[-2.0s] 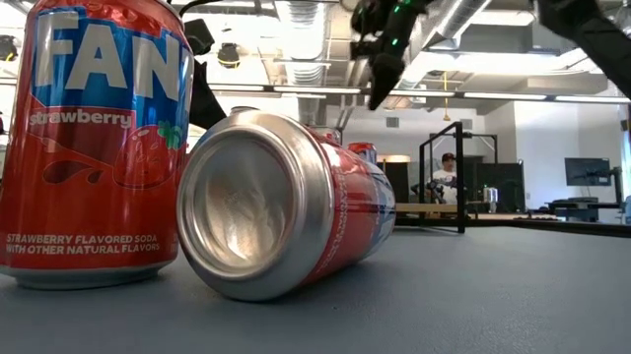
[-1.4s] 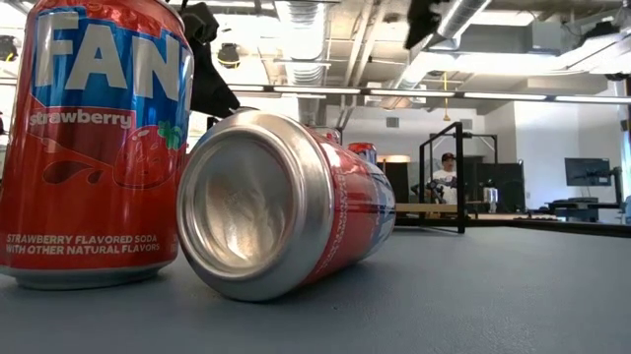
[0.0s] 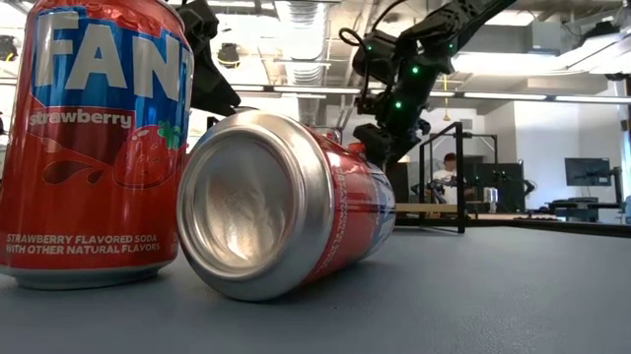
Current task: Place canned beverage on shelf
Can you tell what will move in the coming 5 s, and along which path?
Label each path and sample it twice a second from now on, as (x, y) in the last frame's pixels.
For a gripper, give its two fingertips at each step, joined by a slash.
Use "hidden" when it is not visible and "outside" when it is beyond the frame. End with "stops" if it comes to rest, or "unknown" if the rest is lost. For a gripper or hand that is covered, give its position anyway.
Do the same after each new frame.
red strawberry Fanta can: (284, 206) (284, 206) (284, 206) (284, 206) (284, 206) (284, 206) (284, 205) (286, 198) (290, 180) (310, 168) (335, 157)
robot's left gripper: (238, 114)/(243, 103) (238, 114)/(243, 104) (237, 114)/(243, 105) (237, 115)/(243, 105) (240, 111)/(240, 96) (220, 87)/(196, 56) (220, 89)/(198, 60) (221, 91)/(200, 63) (223, 93)/(204, 66) (224, 94)/(207, 68) (226, 96)/(211, 72)
robot's right gripper: (366, 174)/(385, 167) (378, 180)/(394, 169) (374, 175)/(392, 166) (378, 168)/(395, 158) (398, 68)/(401, 97) (385, 37)/(333, 63) (375, 62)/(283, 88) (414, 261)/(317, 245) (393, 247)/(324, 233) (454, 183)/(404, 167) (384, 131)/(339, 116)

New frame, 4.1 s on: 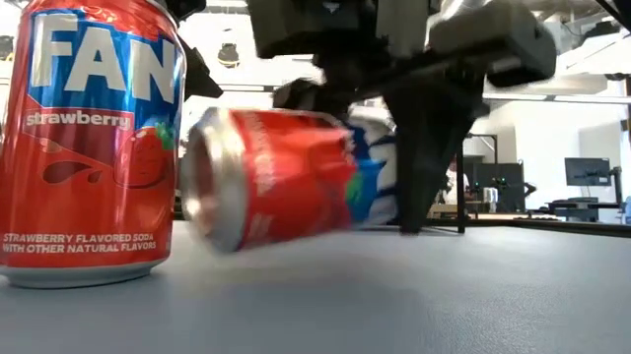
red strawberry Fanta can: (291, 177) (315, 166) (340, 155) (351, 159) (341, 181) (340, 183) (340, 183) (328, 181) (318, 181) (311, 182) (311, 182)
robot's left gripper: (224, 94)/(207, 67) (224, 94)/(207, 68) (227, 97)/(213, 73) (230, 99)/(221, 78) stops
robot's right gripper: (398, 225)/(334, 214) (442, 180)/(390, 163) (374, 123)/(330, 108) (377, 142)/(332, 136) (363, 162)/(321, 154) (366, 173)/(323, 154) (365, 173)/(319, 162) (361, 173)/(315, 150) (343, 149)/(302, 110) (340, 94)/(319, 77) (316, 87)/(289, 90)

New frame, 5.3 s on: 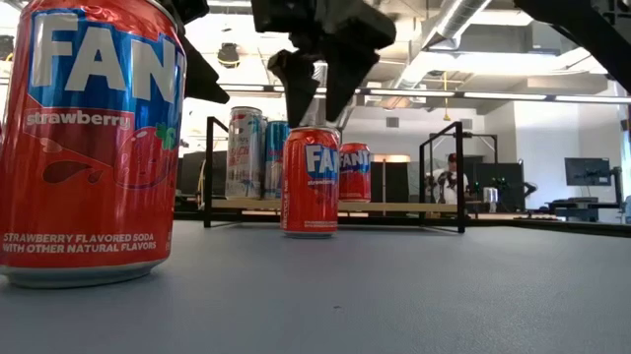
red strawberry Fanta can: (311, 182) (311, 182) (311, 182) (315, 182) (317, 182) (318, 182) (328, 179) (346, 172) (356, 96) (371, 119) (383, 146)
robot's right gripper: (330, 116)/(295, 124) (331, 127)/(300, 131) (329, 128)/(299, 135) (342, 156)/(309, 160) (342, 165)/(310, 167) (333, 164)/(312, 166) (338, 162)/(332, 168) (356, 161)/(355, 161) (368, 78)/(370, 88) (381, 106)/(381, 111) (384, 133)/(380, 136)

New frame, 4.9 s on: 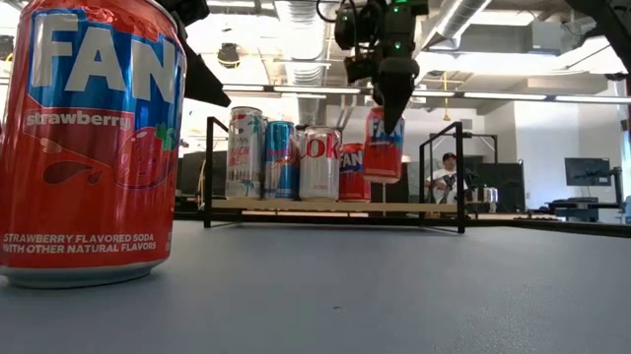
red strawberry Fanta can: (384, 145) (380, 153) (376, 161) (373, 167) (368, 166) (364, 167) (363, 167) (364, 168) (361, 168) (358, 168) (355, 168)
robot's left gripper: (233, 103)/(226, 89) (236, 101)/(232, 88) (238, 103)/(236, 93) stops
robot's right gripper: (388, 132)/(385, 135) (379, 141)/(374, 142) (376, 150)/(369, 151) (379, 157)/(371, 157) (375, 151)/(367, 151) (369, 157)/(361, 156) (368, 156)/(360, 154) (374, 153)/(364, 151) (401, 127)/(395, 128) (396, 152)/(395, 153) (375, 158)/(375, 158)

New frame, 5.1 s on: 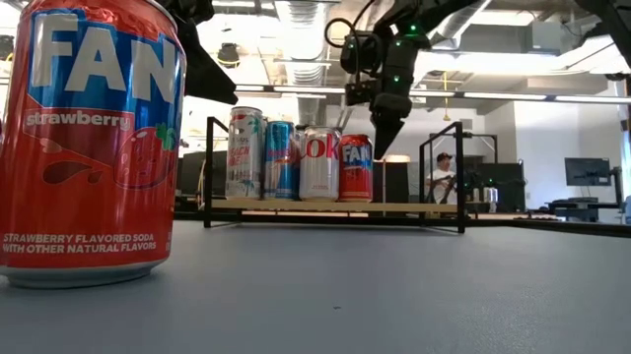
robot's right gripper: (375, 158)/(375, 158) (387, 143)/(387, 143) (350, 136)/(350, 136) (353, 139)/(353, 139) (352, 138)/(352, 138) (349, 137)/(349, 137) (345, 122)/(345, 122) (361, 131)/(361, 131) (359, 132)/(359, 132) (364, 135)/(364, 135) (367, 114)/(367, 114)

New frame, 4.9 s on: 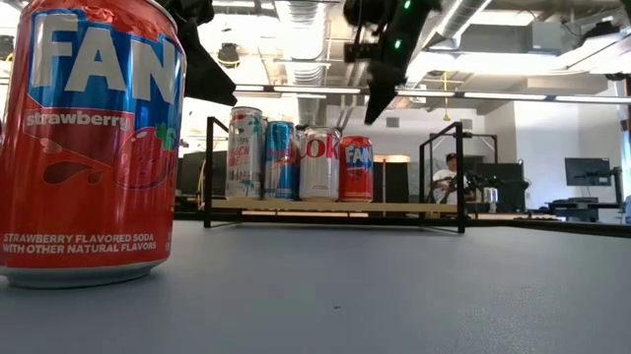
robot's left gripper: (239, 102)/(239, 90) (217, 70)/(187, 38) outside outside outside outside outside outside outside outside outside
robot's right gripper: (366, 127)/(366, 127) (370, 37)/(369, 39) outside/(364, 7) outside/(368, 4) outside/(372, 6) outside/(368, 5) outside outside outside outside outside

